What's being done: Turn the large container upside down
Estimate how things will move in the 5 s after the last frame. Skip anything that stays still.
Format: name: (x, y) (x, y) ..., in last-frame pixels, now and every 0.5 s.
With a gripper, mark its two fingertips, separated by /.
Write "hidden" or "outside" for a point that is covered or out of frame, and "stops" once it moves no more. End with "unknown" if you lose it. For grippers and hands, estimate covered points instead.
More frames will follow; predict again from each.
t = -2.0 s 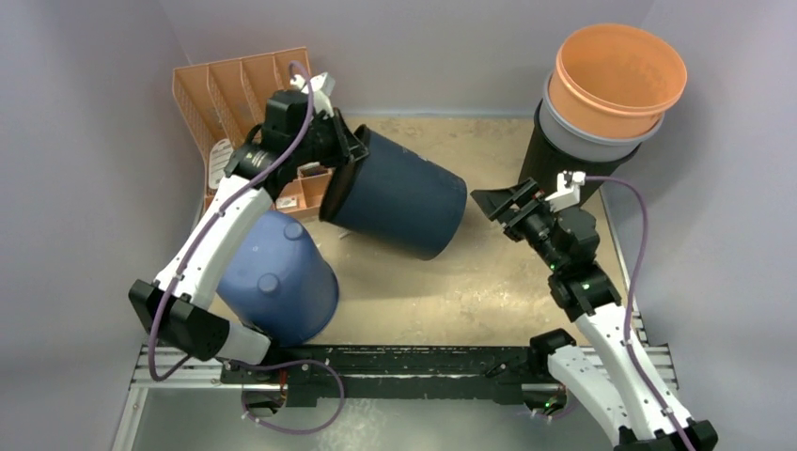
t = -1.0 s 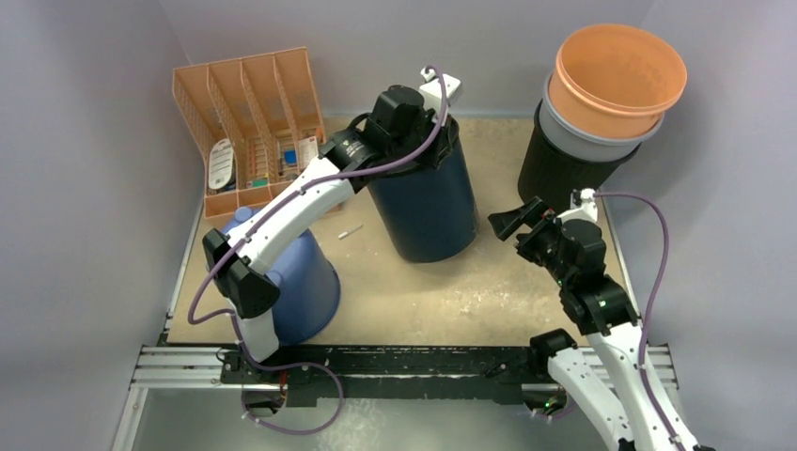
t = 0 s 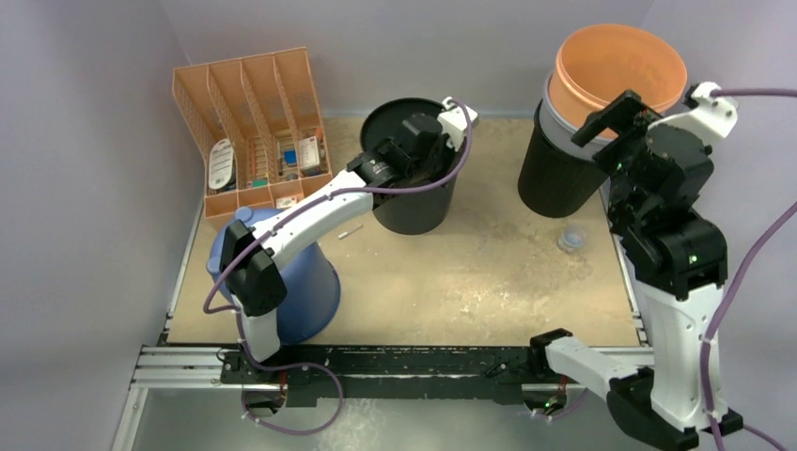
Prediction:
dark navy bin: (410, 166) (389, 144) (383, 136) stops
orange bucket: (611, 91) (611, 91) (611, 91) (608, 89) (605, 87) (611, 80) (605, 82) (576, 83) (563, 94) stops
grey bucket: (594, 122) (594, 122) (594, 122) (591, 121) (591, 120) (600, 115) (593, 116) (558, 116) (545, 126) stops
black ribbed bin: (575, 154) (575, 154) (575, 154) (572, 153) (578, 153) (592, 148) (582, 147) (541, 144) (528, 154) stops
blue footed bucket: (273, 275) (276, 267) (276, 264) (276, 264) (268, 265) (249, 268) (242, 269) stops
robot's left gripper: (451, 164)/(453, 165) (426, 121)/(429, 123) (406, 116)/(432, 127) (384, 114)/(413, 126) (365, 205)/(388, 217) (308, 231)/(333, 234) (313, 180)/(338, 179) (394, 138)/(413, 139) (467, 138)/(483, 135) (476, 123)/(494, 119) (489, 152)/(509, 147)
robot's right gripper: (592, 113)/(638, 142) (602, 75)/(647, 105) (660, 93)/(700, 128) (647, 93)/(667, 108) (652, 91)/(653, 92) (699, 70)/(700, 71) (690, 68)/(691, 69) (649, 73)/(650, 73) (639, 84)/(641, 85) (635, 85)/(636, 85) (628, 89)/(629, 90)

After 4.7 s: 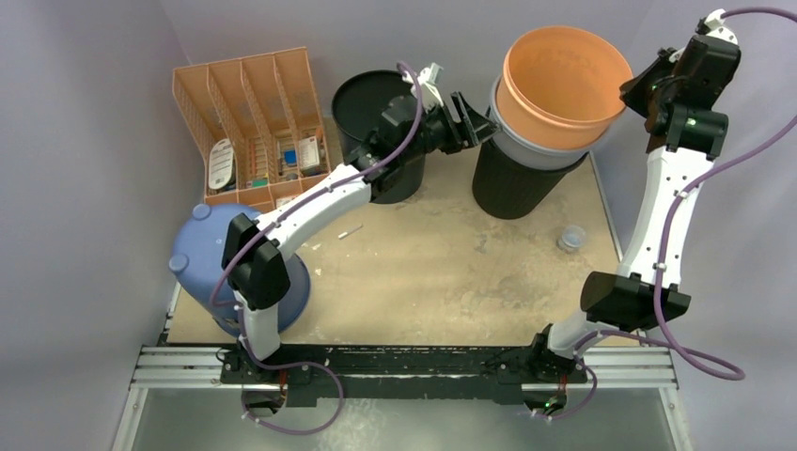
orange bucket: (560, 96) (559, 101) (564, 96) (574, 45) (587, 26) (544, 65) (515, 124) (507, 194) (460, 225) (465, 225) (471, 230)
grey bucket: (543, 128) (542, 133) (550, 131) (543, 100) (581, 111) (579, 108) (578, 109) (585, 106) (570, 97) stops
black ribbed bin: (526, 157) (526, 161) (537, 161) (540, 137) (563, 134) (560, 131) (559, 136) (566, 135) (554, 128) stops
robot's left gripper: (481, 133)/(500, 127) (491, 144)/(512, 140) (501, 133)/(524, 131) (495, 142)/(517, 140) (491, 147)/(512, 145) (434, 145)/(458, 144) (370, 166)/(400, 165) (328, 180)/(358, 176) (326, 179)/(356, 172) stops
robot's right gripper: (630, 86)/(631, 87) (629, 92)/(630, 93) (636, 82)/(638, 83) (669, 37)/(670, 39) (696, 10)/(698, 12) (638, 62)/(639, 63) (600, 125)/(602, 126) (577, 186)/(579, 187) (520, 204)/(521, 205) (525, 209)/(527, 209) (510, 197)/(546, 210)

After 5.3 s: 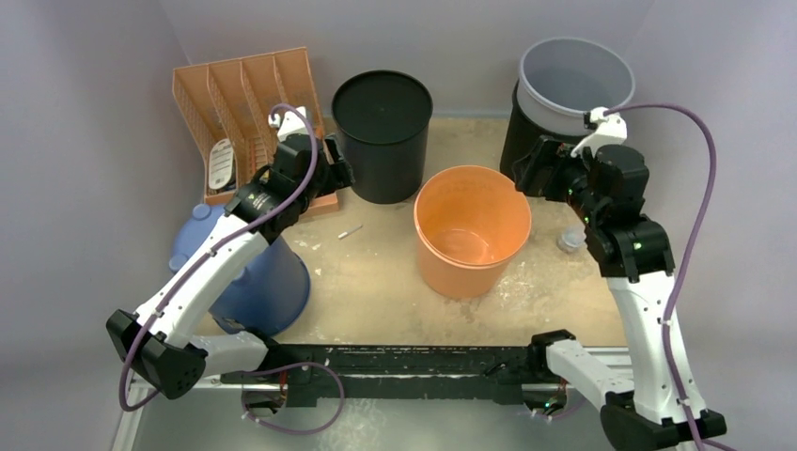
orange bucket: (471, 230) (471, 230) (471, 229) (460, 224) (422, 229) (413, 237) (404, 243) (402, 252) (403, 262) (403, 272) (403, 282)
robot's left gripper: (317, 176)/(347, 167) (299, 185)/(329, 176) (288, 184)/(317, 174) (286, 187)/(315, 177) (264, 152)/(294, 138) (303, 207)/(330, 197) (324, 213)/(350, 205) (332, 216)/(357, 207) (342, 214)/(365, 203) (341, 217)/(364, 206) (339, 226)/(363, 215)
robot's right gripper: (516, 164)/(557, 170) (423, 216)/(456, 196) (410, 247)/(433, 230) (415, 223)/(416, 222) (429, 197)/(429, 197) (431, 219)/(431, 219) (435, 230)/(446, 233) (447, 218)/(468, 222) (428, 220)/(455, 221) (441, 228)/(462, 229) (446, 241)/(451, 241)

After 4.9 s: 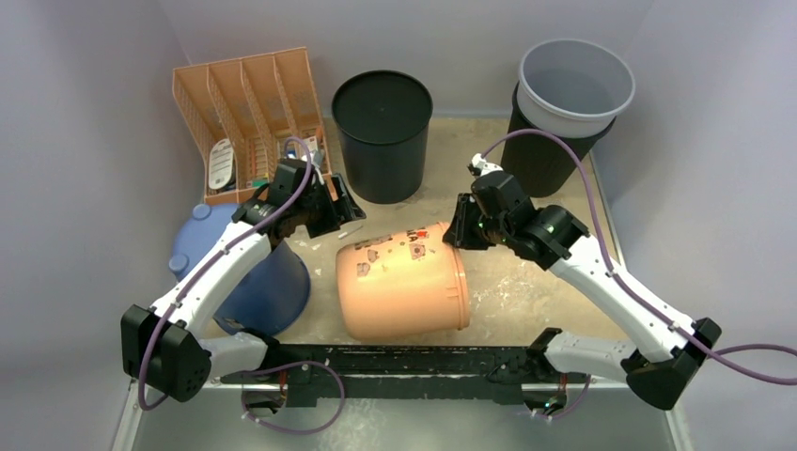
orange bucket: (403, 282) (402, 283) (421, 278) (430, 275) (436, 278) (442, 279) stops
robot's left gripper: (339, 226)/(363, 215) (326, 223)/(351, 211) (340, 221)/(361, 207) (346, 247)/(365, 231) (357, 278)/(376, 258) (373, 278)/(385, 254) (368, 292)/(386, 269) (374, 286)/(388, 261) (377, 285)/(391, 260) (376, 292)/(392, 269) (383, 285)/(397, 260)
robot's right gripper: (447, 239)/(453, 239) (445, 234)/(450, 235) (465, 218)/(469, 219) (458, 212)/(462, 214) stops

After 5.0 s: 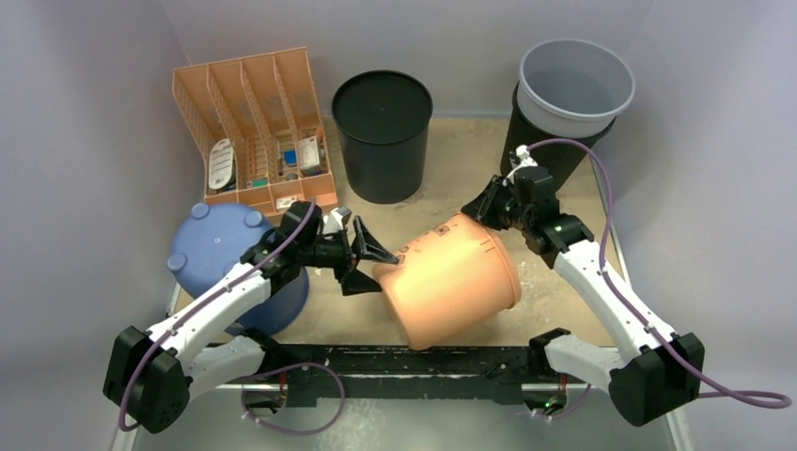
orange bucket: (447, 280) (439, 265) (417, 253) (404, 274) (412, 291) (417, 289) (413, 288) (389, 278) (364, 268) (362, 268) (334, 232)
robot's left gripper: (383, 285)/(397, 260) (380, 265)/(395, 239) (366, 232)/(381, 207) (375, 198)/(386, 178) (377, 201)/(387, 181) (358, 179)/(378, 166) (346, 178)/(371, 167) (341, 178)/(367, 169) (339, 176)/(366, 167) (354, 171)/(382, 164) (342, 143)/(373, 138)
robot's right gripper: (462, 212)/(467, 214) (463, 205)/(467, 207) (452, 193)/(455, 196) (428, 238)/(429, 239) (425, 237)/(427, 240) (453, 208)/(469, 218) (477, 275)/(496, 287) (459, 312)/(479, 321) (420, 254)/(437, 263) (414, 295)/(432, 292) (364, 250)/(383, 247)

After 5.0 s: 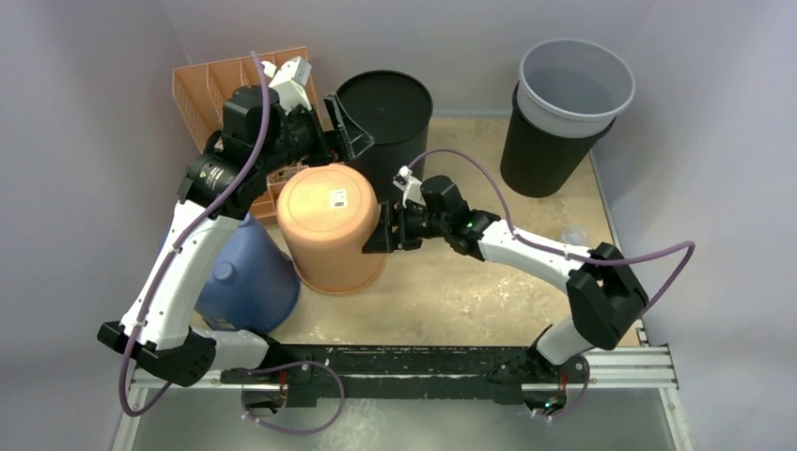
grey bucket: (569, 103) (569, 103) (569, 103) (569, 103) (569, 103) (560, 106) (556, 107) (538, 111) (533, 123) stops
black ribbed bin: (555, 135) (555, 135) (555, 135) (555, 135) (555, 135) (547, 136) (550, 140) (526, 143) (522, 153) stops
robot's left gripper: (341, 144)/(372, 139) (341, 145)/(374, 140) (392, 162)/(428, 168) (395, 175)/(431, 182) (397, 177)/(433, 185) (396, 177)/(432, 185) (426, 165)/(457, 169) (448, 159)/(470, 153) (456, 155)/(472, 145) (478, 169)/(490, 160) (479, 164)/(488, 156)
robot's right gripper: (365, 249)/(383, 247) (422, 198)/(454, 199) (554, 70)/(603, 85) (618, 98)/(659, 119) (611, 92)/(642, 109) (621, 99)/(621, 100) (637, 78)/(637, 78) (597, 107)/(598, 107) (593, 112)/(593, 113) (589, 112)/(589, 113) (585, 114)/(586, 114)

